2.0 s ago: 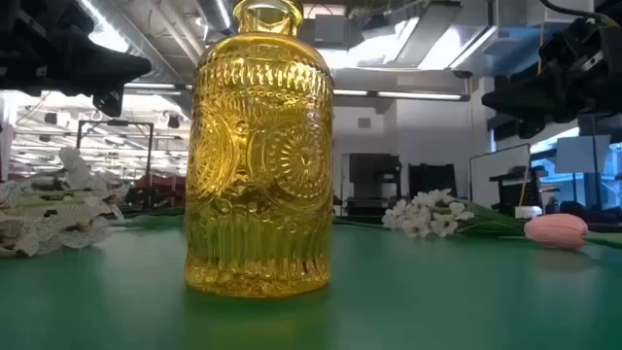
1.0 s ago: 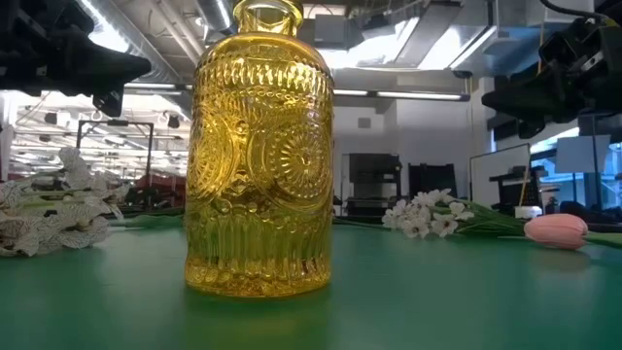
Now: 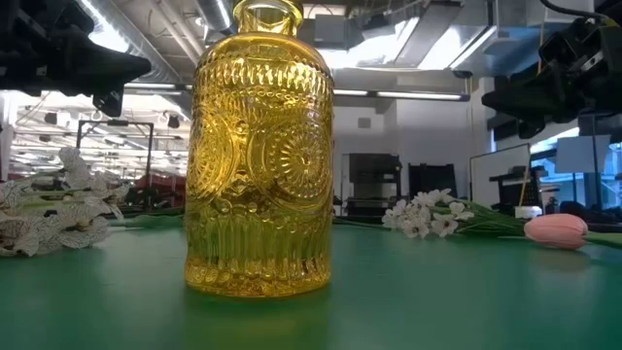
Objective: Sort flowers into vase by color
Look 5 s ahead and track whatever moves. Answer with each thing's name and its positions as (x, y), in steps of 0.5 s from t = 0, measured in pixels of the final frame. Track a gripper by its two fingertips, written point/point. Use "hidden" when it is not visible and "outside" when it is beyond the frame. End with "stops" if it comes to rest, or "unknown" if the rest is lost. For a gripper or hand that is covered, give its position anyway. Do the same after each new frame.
robot's right gripper: (484, 103)/(483, 103) (482, 105)/(482, 105) (481, 106)/(480, 106) (478, 82)/(478, 82) (458, 43)/(458, 43) (504, 103)/(501, 107) (531, 170)/(527, 173) (524, 175)/(525, 177) (519, 183)/(525, 187) (511, 226)/(511, 224) (515, 239)/(514, 236)

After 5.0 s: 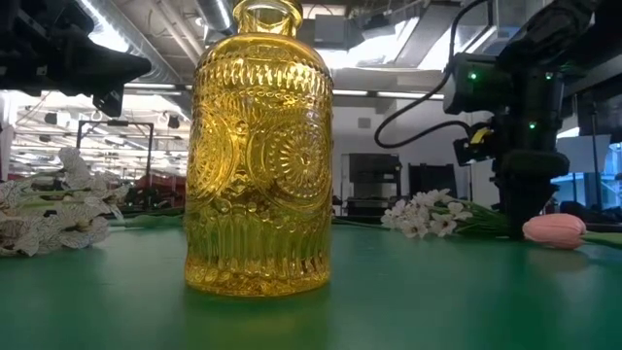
white blossom bunch with green stems: (453, 216) (446, 188) (419, 46) hidden hidden (301, 10) (296, 15) (291, 20) (287, 24) stops
robot's right gripper: (515, 239)/(514, 236) (497, 205)/(497, 205) (406, 58)/(406, 59) outside (312, 8)/(312, 8) (300, 52)/(300, 53) (307, 64)/(309, 83) (347, 43)/(348, 67) (385, 57)/(387, 78) (390, 64)/(392, 86) (393, 54)/(393, 83)

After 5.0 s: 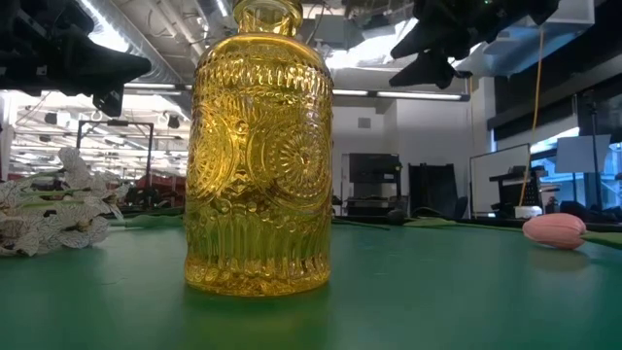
robot's right gripper: (393, 54)/(393, 83) (436, 63)/(435, 90) (488, 51)/(477, 83) (549, 60)/(527, 92) (583, 94)/(553, 116) (566, 98)/(541, 117) (544, 91)/(524, 112) (620, 179)/(596, 191) outside outside outside

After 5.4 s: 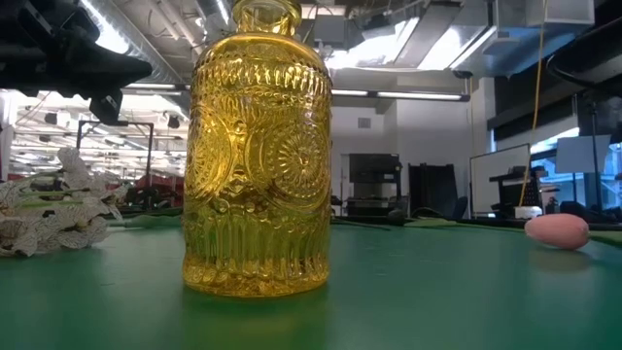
pink tulip: (570, 233) (570, 233) (552, 234) (554, 234) stops
pink tulip: hidden hidden (573, 227) (562, 164) (551, 100) (542, 50) hidden hidden hidden hidden (322, 28)
robot's right gripper: outside outside outside outside outside (508, 8)/(509, 8) outside outside outside (309, 13)/(309, 13) (321, 45)/(324, 49)

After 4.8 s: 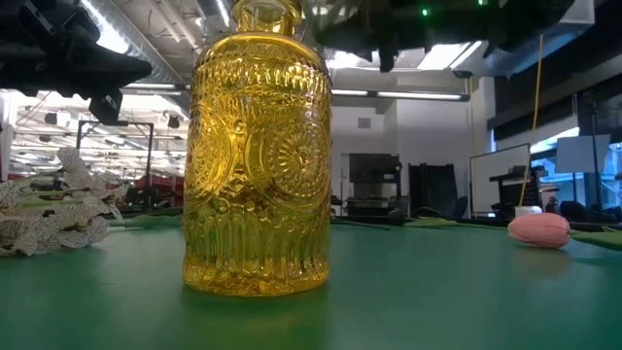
pink tulip: (319, 19) (327, 41) (334, 58) (336, 56) stops
dark flower with leafy green stem: (155, 220) (155, 220) (155, 220) (155, 220) (155, 220) (155, 220) (154, 219) (146, 218) (124, 205) (100, 132) hidden
robot's left gripper: (149, 68)/(149, 68) (151, 70)/(151, 70) (149, 64)/(145, 54) (138, 135)/(139, 119) (118, 201)/(128, 195) (127, 218)/(138, 215) (118, 223)/(127, 225) (113, 223)/(113, 223) (68, 206)/(68, 206) (28, 109)/(28, 109) outside
robot's right gripper: (321, 41)/(321, 41) (320, 51)/(327, 65) (346, 28)/(353, 51) (399, 33)/(403, 54) (408, 41)/(410, 62) stops

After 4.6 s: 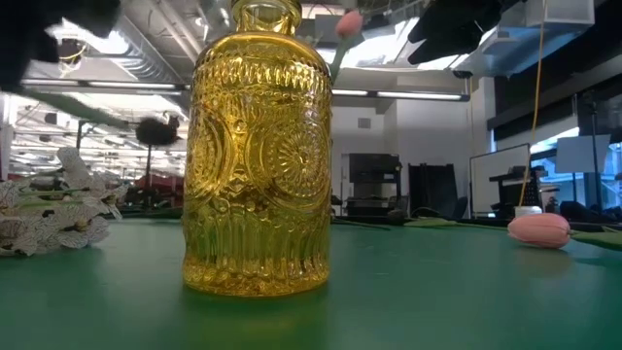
dark flower with leafy green stem: (95, 115) hidden hidden hidden hidden hidden hidden (255, 33) (251, 78) (258, 122) (258, 122)
robot's left gripper: (2, 84)/(2, 84) outside outside outside outside outside outside outside outside outside outside
robot's right gripper: (409, 41)/(411, 63) (408, 40)/(411, 63) (401, 22)/(403, 51) outside/(389, 23) outside outside outside outside outside outside outside/(413, 22)

